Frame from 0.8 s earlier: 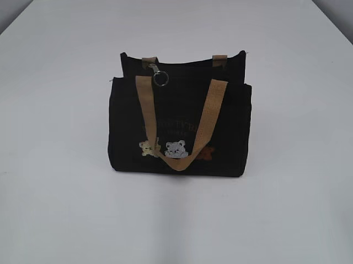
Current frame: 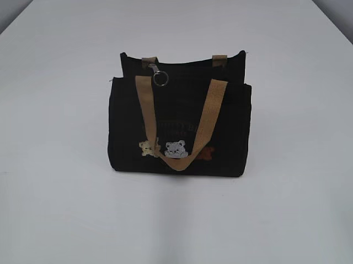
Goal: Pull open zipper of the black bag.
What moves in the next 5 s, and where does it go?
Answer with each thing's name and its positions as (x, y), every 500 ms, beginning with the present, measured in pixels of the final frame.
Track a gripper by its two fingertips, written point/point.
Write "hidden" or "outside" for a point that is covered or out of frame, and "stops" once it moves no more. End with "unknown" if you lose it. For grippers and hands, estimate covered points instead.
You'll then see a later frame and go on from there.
metal zipper pull with ring: (159, 76) (159, 76) (159, 76) (160, 76) (161, 76) (162, 72) (186, 64) (231, 74) (235, 78) stops
robot's left gripper: outside outside (82, 89)/(94, 104) (126, 98)/(135, 112) (142, 109)/(143, 112) (142, 109)/(143, 112) (142, 109)/(144, 112) (140, 109)/(143, 114) (71, 121)/(82, 124) outside outside
robot's right gripper: outside outside outside outside (250, 48)/(264, 32) (170, 73)/(177, 58) (204, 38)/(204, 38) (254, 61)/(266, 61) (344, 114)/outside outside outside

